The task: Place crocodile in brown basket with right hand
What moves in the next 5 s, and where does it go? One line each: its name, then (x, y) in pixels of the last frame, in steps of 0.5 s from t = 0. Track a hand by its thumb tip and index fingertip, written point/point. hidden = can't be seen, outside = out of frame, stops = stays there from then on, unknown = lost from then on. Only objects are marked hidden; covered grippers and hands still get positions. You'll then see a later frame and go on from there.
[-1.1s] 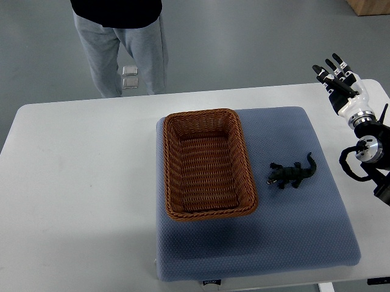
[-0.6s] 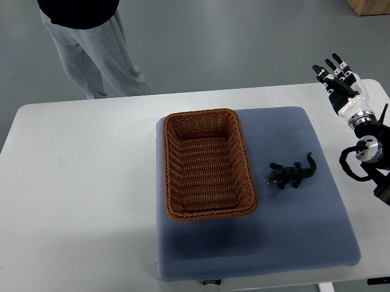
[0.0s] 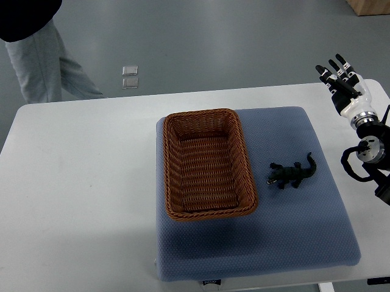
dark toy crocodile: (292, 173) (292, 173) (292, 173) (292, 173) (292, 173) (292, 173) (292, 173) (292, 173) (293, 166) (296, 141) (268, 123)
white and black robot hand: (328, 80)/(317, 68) (330, 77)/(319, 63) (331, 63)/(318, 51) (311, 90)/(299, 51) (314, 136)/(286, 101) (318, 170)/(278, 143) (313, 183)/(277, 156) (310, 181)/(283, 161) (312, 173)/(292, 157) (315, 149)/(295, 133) (286, 130)/(267, 114)

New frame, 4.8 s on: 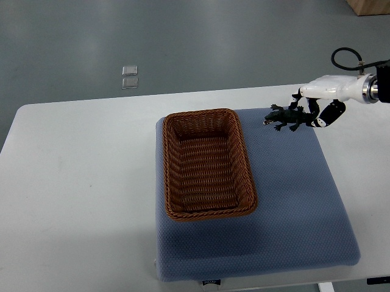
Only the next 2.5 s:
dark toy crocodile: (291, 116) (230, 134) (202, 149) (202, 152) (207, 159) (207, 159)
white and black robot hand: (309, 124)/(291, 107) (250, 140)/(229, 124) (221, 153)/(200, 139) (220, 156)/(198, 144) (224, 155)/(192, 129) (224, 63)/(209, 13)

